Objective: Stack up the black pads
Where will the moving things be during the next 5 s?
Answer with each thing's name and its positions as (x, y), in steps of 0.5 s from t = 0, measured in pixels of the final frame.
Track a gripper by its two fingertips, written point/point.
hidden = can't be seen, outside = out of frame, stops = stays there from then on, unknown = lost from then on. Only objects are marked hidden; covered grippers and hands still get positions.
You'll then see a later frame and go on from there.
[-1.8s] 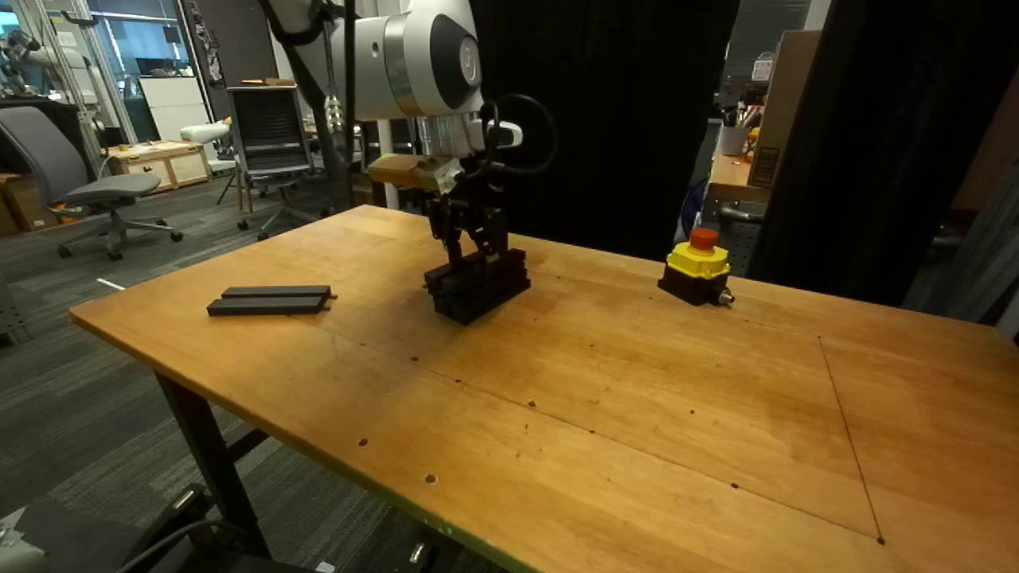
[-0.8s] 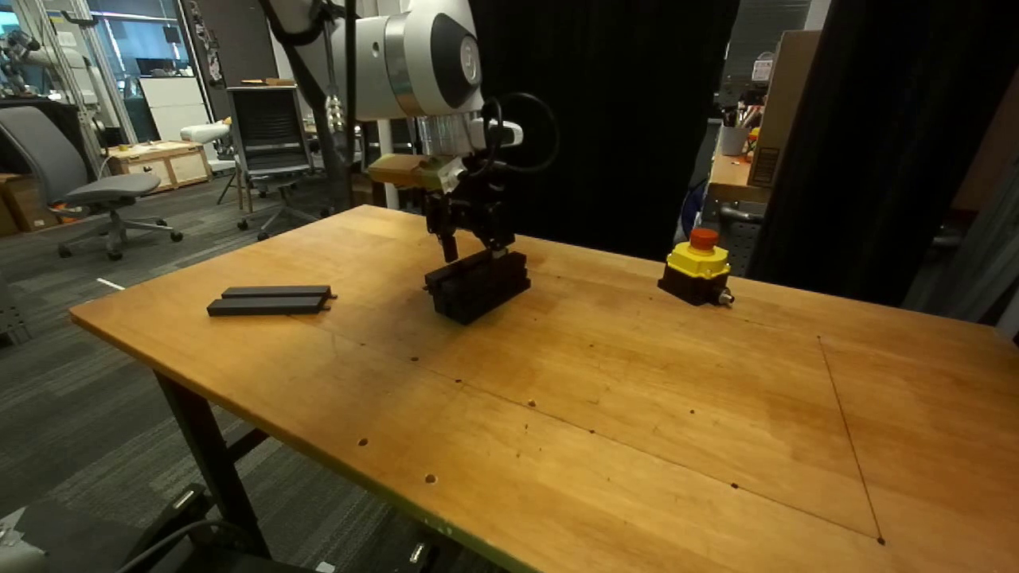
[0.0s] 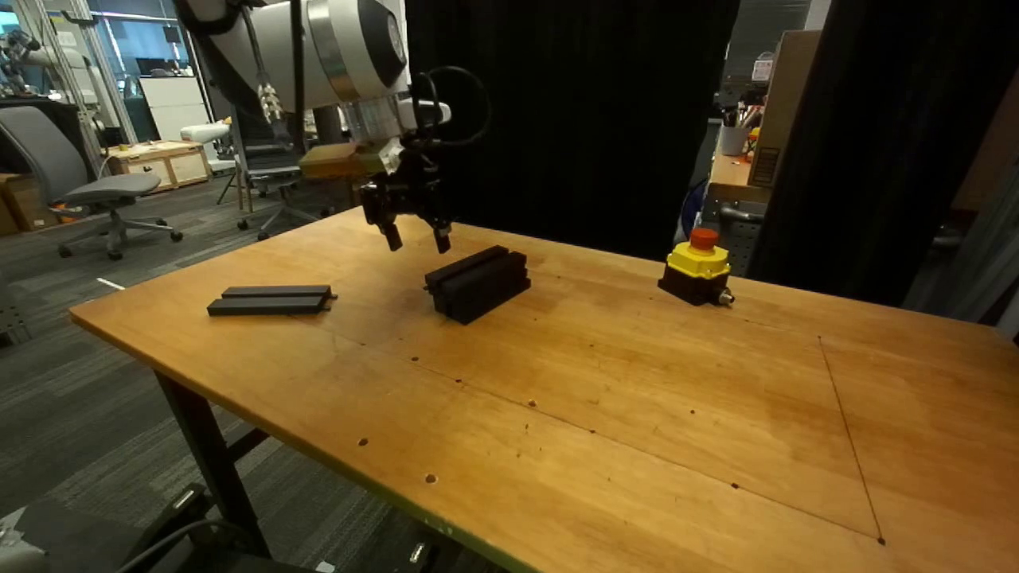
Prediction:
black grooved pad: (272, 299) (272, 299) (272, 299) (272, 299) (272, 299) (272, 299) (272, 299) (272, 299) (272, 298) (272, 298) (290, 287)
gripper: (444, 249)/(399, 248) (382, 244)/(344, 238) (336, 257)/(317, 243) (304, 277)/(309, 256) (267, 282)/(292, 259) (239, 296)/(270, 271) (246, 305)/(272, 277) (257, 310)/(280, 282) (260, 316)/(282, 287) (265, 311)/(281, 289) (285, 301)/(294, 281)

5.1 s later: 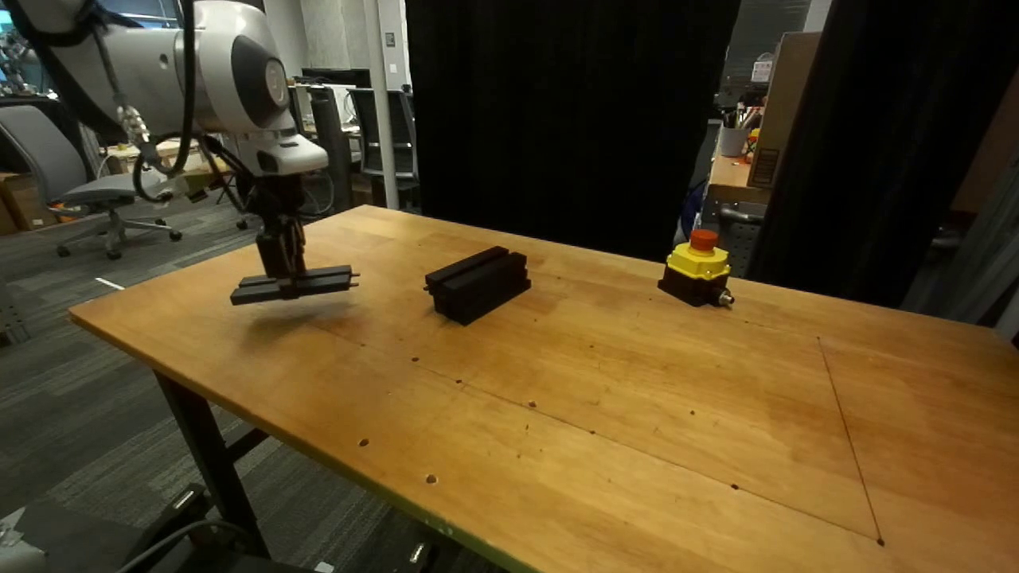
black grooved pad: (293, 285) (386, 233) (439, 225) (453, 232) (461, 241) (472, 250) (479, 254) (481, 256) (480, 257) stops
gripper: (293, 295)/(300, 277) (389, 242)/(378, 231) (461, 230)/(436, 221) (471, 233)/(440, 227) (481, 246)/(447, 241) (495, 255)/(460, 248) (502, 259)/(467, 252) (502, 263)/(468, 254) stops

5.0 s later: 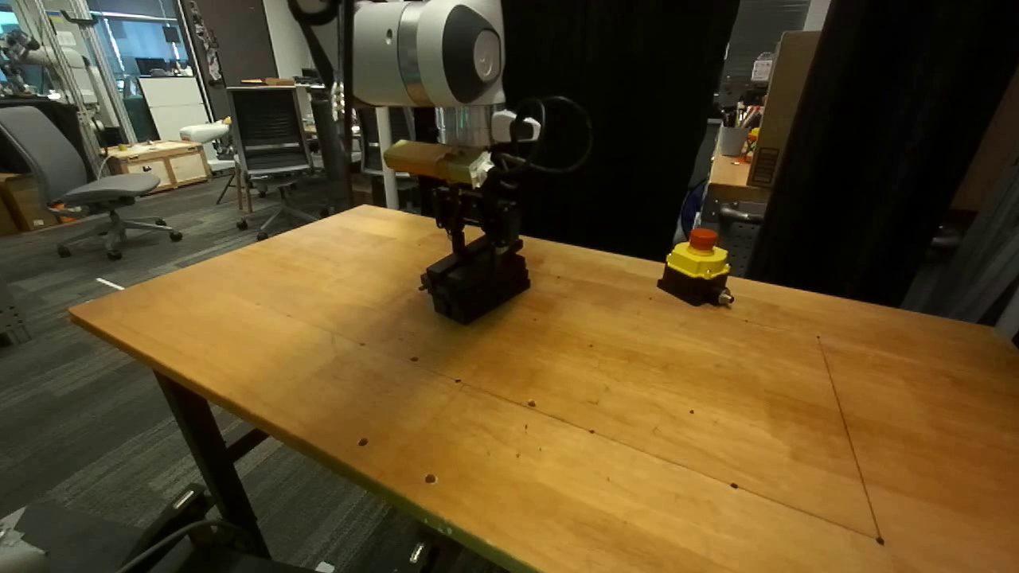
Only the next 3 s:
gripper: (496, 266)/(462, 257) (497, 267)/(457, 255) (499, 262)/(454, 248) (487, 241)/(441, 229) (461, 251)/(407, 234) (468, 183)/(389, 174) (449, 94)/(340, 96)

